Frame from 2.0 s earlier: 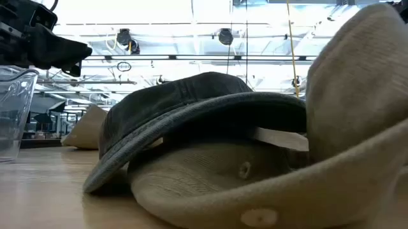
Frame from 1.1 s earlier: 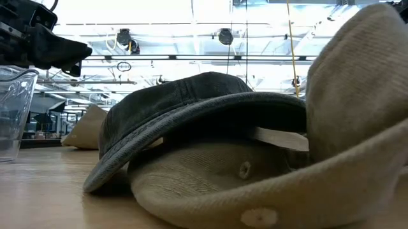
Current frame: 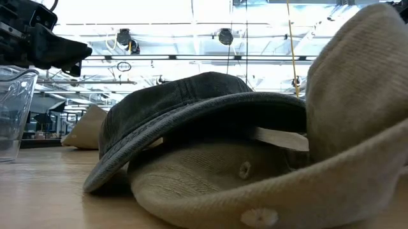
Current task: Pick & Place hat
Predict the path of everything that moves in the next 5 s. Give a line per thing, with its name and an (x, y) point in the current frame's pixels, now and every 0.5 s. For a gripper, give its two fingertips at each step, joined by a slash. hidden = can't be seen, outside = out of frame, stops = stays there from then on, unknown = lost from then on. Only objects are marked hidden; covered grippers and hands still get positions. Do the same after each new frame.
robot's left gripper: (90, 52)/(85, 50) (90, 52)/(85, 49) (90, 52)/(85, 49) (90, 52)/(85, 49) (90, 52)/(85, 50) (90, 51)/(85, 48) (90, 51)/(85, 48) (90, 50)/(85, 48) (90, 49)/(86, 45) (90, 44)/(86, 39) (90, 44)/(86, 40)
robot's right gripper: (325, 69)/(325, 69) (325, 69)/(325, 69) (325, 69)/(325, 69) (324, 67)/(324, 67) (299, 50)/(299, 50) (254, 7)/(254, 7) (250, 5)/(250, 5) (249, 8)/(249, 8) (253, 15)/(253, 15) (305, 65)/(305, 65) (368, 93)/(376, 94)

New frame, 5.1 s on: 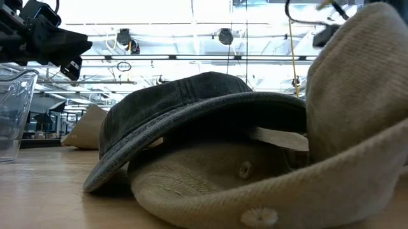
tan baseball cap: hidden hidden hidden hidden hidden (281, 43) (282, 56) (281, 71) (284, 79) (284, 88) (281, 96)
robot's left gripper: (90, 44)/(86, 40) (90, 44)/(86, 40) (92, 46)/(88, 42) (93, 47)/(90, 43) (93, 47)/(90, 43) (99, 52)/(96, 48) (102, 55)/(100, 52) (102, 55)/(100, 52) (103, 57)/(101, 54) stops
robot's right gripper: (372, 101)/(384, 101) (343, 132)/(388, 143) (343, 154)/(366, 162) (328, 120)/(329, 121) (309, 69)/(309, 70) (291, 12)/(291, 12) (281, 35)/(281, 35) (278, 49)/(278, 49) (288, 61)/(288, 61) (293, 80)/(293, 80) (278, 79)/(278, 79)

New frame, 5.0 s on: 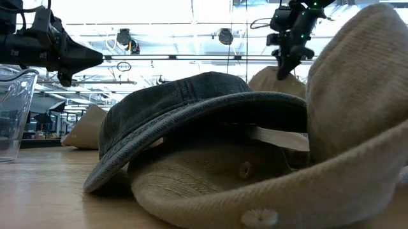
tan baseball cap: (280, 97) (282, 106) (284, 116) stops
robot's left gripper: (104, 59)/(103, 56) (104, 59)/(103, 56) (104, 59)/(103, 56) (104, 50)/(104, 50) (118, 31)/(118, 31) (127, 57)/(127, 57) (127, 82)/(136, 79) (128, 93)/(143, 89) (123, 116)/(137, 115) (127, 128)/(137, 127) (133, 114)/(133, 114)
robot's right gripper: (280, 80)/(279, 80) (287, 84)/(285, 82) (283, 55)/(286, 51) (261, 26)/(261, 26) (279, 75)/(279, 75) (296, 77)/(296, 77) (298, 87)/(298, 87) (283, 75)/(283, 75) (276, 72)/(276, 72) stops

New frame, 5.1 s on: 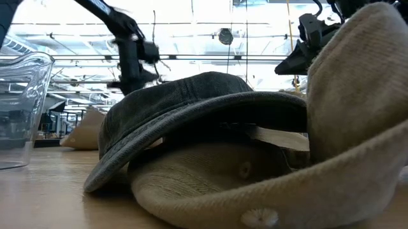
black baseball cap: hidden (132, 72) (115, 48) (93, 27) (65, 30) (41, 52) (22, 74) (19, 93) (17, 113) (16, 122) (16, 122)
clear plastic bin: (13, 112) (13, 112) (13, 112) (13, 112) (19, 113) (29, 114) (37, 114) stops
robot's left gripper: (133, 105)/(133, 105) (124, 46)/(124, 46) (107, 15)/(107, 15) outside outside outside outside outside outside (86, 55)/(84, 49) (133, 5)/(133, 5)
robot's right gripper: (275, 71)/(275, 71) (275, 71)/(275, 71) (275, 69)/(275, 69) (275, 69)/(275, 69) (274, 60)/(274, 60) (278, 48)/(278, 48) (278, 47)/(278, 47) (278, 47)/(278, 47) (277, 50)/(277, 50) (277, 49)/(277, 49) (277, 45)/(277, 45)

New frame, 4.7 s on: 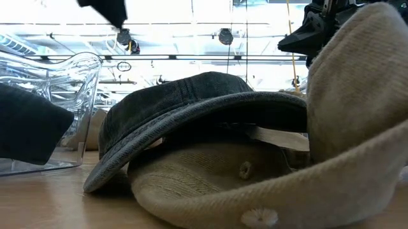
tan baseball cap: (100, 132) (100, 132) (100, 132) (100, 132) (100, 132) (100, 132) (100, 132) (100, 132) (109, 125) (119, 118) (156, 89)
robot's left gripper: (119, 33)/(121, 26) (122, 8)/(123, 7) (99, 37)/(99, 37) (93, 53)/(93, 53) (96, 52)/(96, 52) (101, 72)/(101, 72) (109, 79)/(110, 77) (99, 108)/(100, 104) (101, 135)/(105, 135) (126, 91)/(126, 91) (155, 58)/(155, 58)
robot's right gripper: (278, 47)/(278, 47) (272, 38)/(272, 38) (242, 31)/(242, 31) (176, 53)/(176, 54) (147, 77)/(150, 76) (174, 85)/(179, 84) (225, 67)/(229, 70) (230, 65)/(233, 67) (229, 64)/(233, 67) (223, 54)/(228, 57) (201, 42)/(202, 41)

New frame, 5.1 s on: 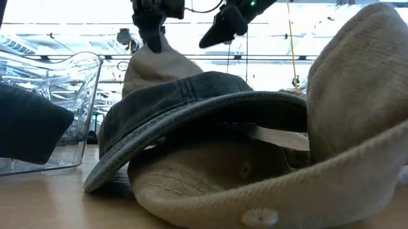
tan baseball cap: (163, 83) (173, 74) (187, 69) (190, 68) (226, 63) (255, 62) (268, 69) (265, 83) (265, 83) (259, 77) (255, 76)
robot's left gripper: (157, 53)/(157, 53) (161, 45)/(160, 45) (172, 42)/(171, 42) (175, 45)/(174, 38) (160, 14)/(162, 1) (137, 26)/(140, 12) (135, 37)/(139, 24) stops
robot's right gripper: (200, 48)/(201, 47) (198, 46)/(197, 51) (192, 63)/(192, 64) (193, 63)/(193, 63) (226, 55)/(226, 56) (272, 48)/(272, 48) (263, 67)/(263, 67) (259, 79)/(259, 79) (261, 88)/(263, 89) (259, 74)/(259, 74) (255, 69)/(255, 69)

